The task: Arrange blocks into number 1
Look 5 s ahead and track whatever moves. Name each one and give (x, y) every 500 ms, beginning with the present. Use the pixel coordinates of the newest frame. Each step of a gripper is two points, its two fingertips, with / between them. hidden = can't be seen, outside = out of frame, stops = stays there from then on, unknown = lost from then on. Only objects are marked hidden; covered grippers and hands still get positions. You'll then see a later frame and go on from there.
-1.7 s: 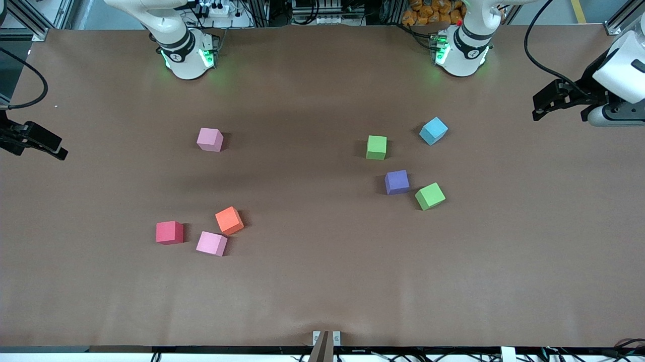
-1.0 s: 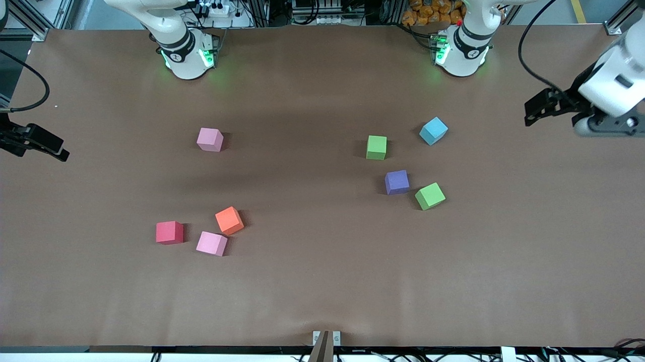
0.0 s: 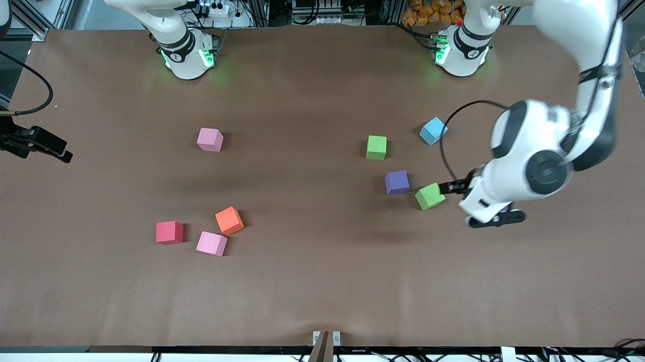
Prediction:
green block: (430, 196) (430, 196) (430, 196) (430, 196) hidden hidden hidden (372, 168) (335, 142) (311, 130) (309, 138)
red block: (169, 232) (169, 232) (169, 232) (169, 232) (169, 232) (169, 232) (169, 232) (169, 232) (167, 233) (155, 239) (138, 237)
robot's left gripper: (448, 189)/(481, 185) (423, 201)/(451, 191) (419, 194)/(444, 184) (417, 195)/(441, 185) (419, 198)/(442, 190) (423, 200)/(440, 195) (400, 198)/(418, 194) (359, 174)/(377, 170) (317, 141)/(334, 139) (300, 131)/(317, 130) (304, 137)/(320, 138)
robot's right gripper: (30, 155)/(70, 159) (46, 172)/(84, 175) (82, 202)/(117, 206) (111, 221)/(143, 224) (132, 230)/(162, 228) (147, 231)/(175, 230) (150, 231)/(177, 229) (153, 232)/(180, 230) (159, 233)/(176, 231) (149, 237)/(166, 237) (127, 234)/(146, 236)

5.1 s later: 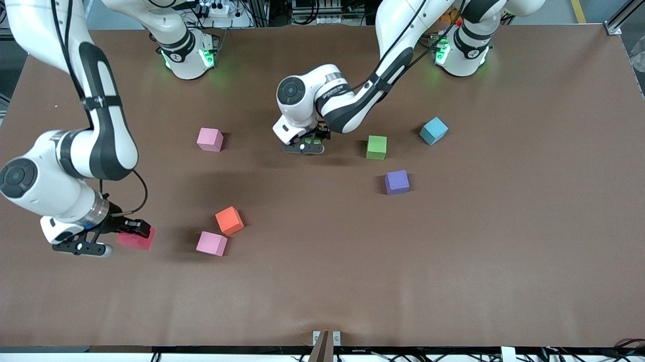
red block: (136, 236) (132, 217) (148, 200) (202, 184) (249, 187) (282, 183) (304, 177) (305, 168) stops
robot's left gripper: (303, 139)/(319, 140) (298, 144)/(315, 145) (296, 151)/(322, 150) (330, 179)/(358, 173) (376, 195)/(405, 191) (385, 191)/(413, 188) (382, 180)/(409, 179) (384, 181)/(410, 179) (383, 182)/(407, 181) (389, 186)/(406, 185) (379, 185)/(397, 183)
robot's right gripper: (128, 233)/(147, 235) (123, 213)/(141, 217) (143, 194)/(160, 200) (194, 178)/(212, 182) (241, 181)/(260, 184) (280, 188)/(298, 189) (298, 176)/(315, 176) (298, 170)/(315, 170) (296, 163)/(313, 163) (296, 161)/(314, 162) (291, 161)/(317, 162)

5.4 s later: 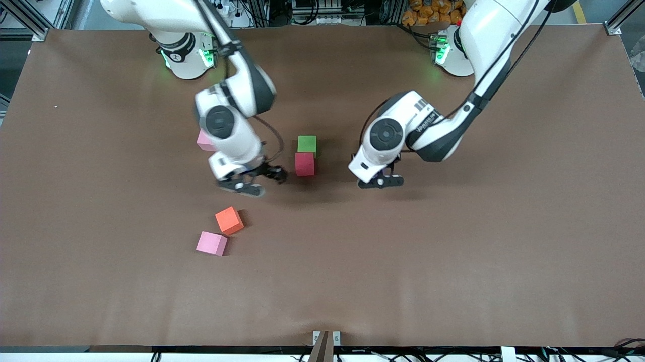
purple block: (381, 168) (349, 140) (318, 112) (308, 112) (307, 120) (307, 126) (307, 131) stops
robot's left gripper: (364, 165)/(382, 164) (332, 133)/(349, 131) (308, 105)/(324, 104) (299, 110)/(315, 110) (301, 121)/(317, 120) (301, 128)/(317, 128) (300, 132)/(316, 131) (296, 133)/(318, 132) (294, 132)/(319, 131) (310, 143)/(338, 140) (355, 161)/(382, 159)
robot's right gripper: (254, 175)/(280, 181) (212, 189)/(237, 200) (201, 197)/(219, 216) (207, 202)/(222, 223) (212, 208)/(227, 230) (215, 210)/(229, 231) (220, 207)/(234, 227) (221, 206)/(234, 225) (219, 209)/(231, 227) (218, 213)/(228, 227) (228, 215)/(239, 227)

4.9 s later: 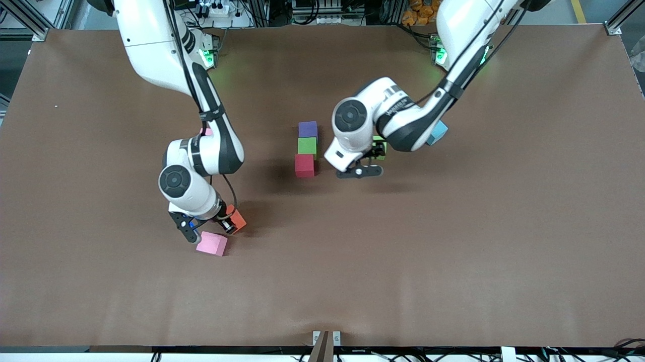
orange block: (232, 219) (268, 209) (285, 205) (298, 199) (305, 191) (305, 186) stops
green block: (377, 148) (377, 148) (377, 148) hidden hidden hidden hidden (374, 147) (367, 139) (352, 120) (329, 97)
robot's left gripper: (346, 159)/(374, 157) (372, 163)/(400, 162) (366, 157)/(392, 157) (365, 150)/(391, 151) (362, 147)/(387, 148) (366, 146)/(382, 147) (364, 146)/(380, 146) (363, 142)/(379, 143) (362, 136)/(378, 136) (345, 115)/(362, 114) (323, 90)/(339, 90)
robot's right gripper: (223, 215)/(233, 227) (259, 204)/(275, 212) (271, 208)/(289, 208) (294, 197)/(312, 196) (293, 194)/(311, 193) (292, 190)/(309, 189) (297, 185)/(314, 184) (293, 182)/(319, 182) (268, 199)/(296, 202) (225, 216)/(251, 225) (172, 209)/(200, 219)

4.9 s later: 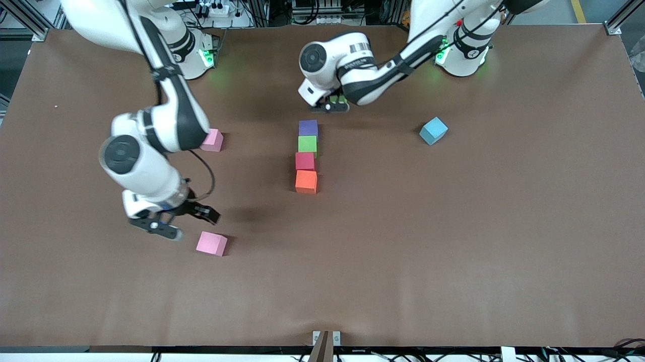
green block: (334, 98) (316, 95) (312, 102) (309, 109) (309, 117) stops
robot's left gripper: (329, 95)/(345, 94) (310, 94)/(325, 94) (304, 101)/(319, 101) (302, 110)/(317, 109) (302, 117)/(318, 116) (301, 118)/(316, 117) (300, 116)/(315, 115) (296, 120)/(317, 119) (292, 120)/(317, 118) (309, 137)/(336, 132) (382, 175)/(413, 167)
robot's right gripper: (185, 212)/(213, 222) (144, 200)/(173, 210) (89, 184)/(122, 191) (67, 164)/(105, 170) (44, 155)/(82, 162) (37, 156)/(75, 161) stops

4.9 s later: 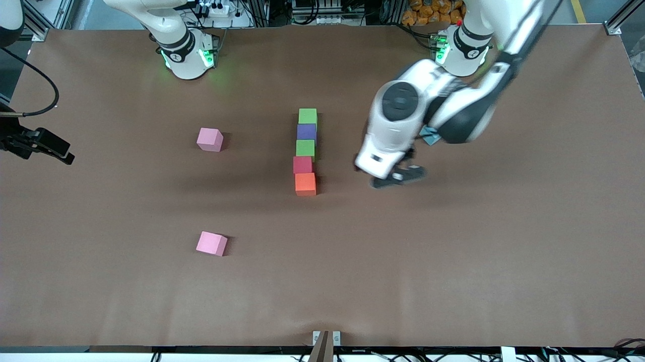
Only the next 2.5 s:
robot's left gripper: (362, 169)/(392, 162) (411, 174)/(443, 167) (442, 156)/(476, 149) (491, 138)/(531, 133) (511, 122)/(553, 119) (520, 99)/(565, 100)

